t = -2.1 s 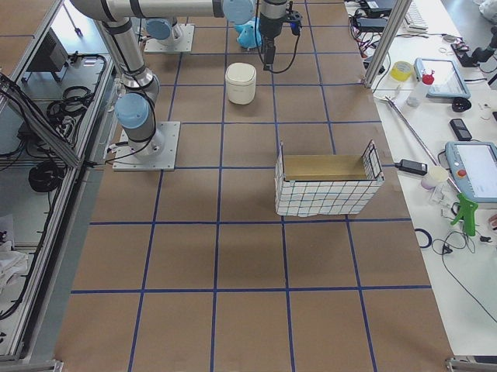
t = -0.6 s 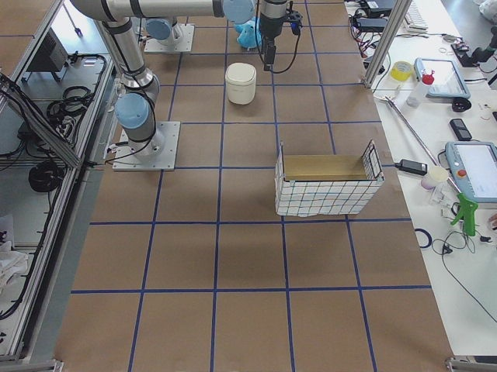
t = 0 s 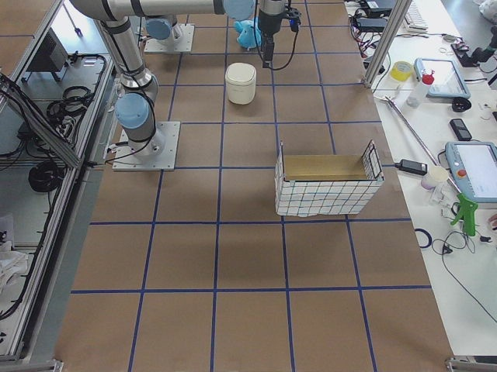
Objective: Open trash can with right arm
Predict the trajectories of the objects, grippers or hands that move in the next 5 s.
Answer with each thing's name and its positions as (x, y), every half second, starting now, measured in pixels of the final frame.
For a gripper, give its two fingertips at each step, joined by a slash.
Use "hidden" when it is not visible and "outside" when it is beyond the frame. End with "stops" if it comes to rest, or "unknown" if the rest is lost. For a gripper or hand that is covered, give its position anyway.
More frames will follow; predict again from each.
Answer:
robot's right gripper: (264, 52)/(266, 67) (266, 39)/(266, 51) (251, 48)/(251, 50) (245, 61)/(245, 61) (249, 68)/(249, 68) (245, 71)/(245, 71) (242, 74)/(242, 74) (240, 75)/(240, 75) (239, 76)/(239, 76) (239, 77)/(239, 78) (239, 70)/(239, 70)

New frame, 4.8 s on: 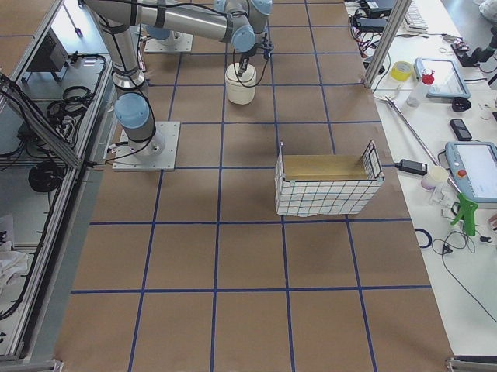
robot's right gripper: (239, 76)/(239, 76) (240, 62)/(240, 62) (249, 48)/(248, 51) (263, 42)/(262, 55) (273, 46)/(275, 60) (280, 53)/(284, 67) (275, 55)/(278, 70) (272, 57)/(274, 72) (268, 58)/(270, 73) (267, 58)/(269, 73) (264, 51)/(267, 68)

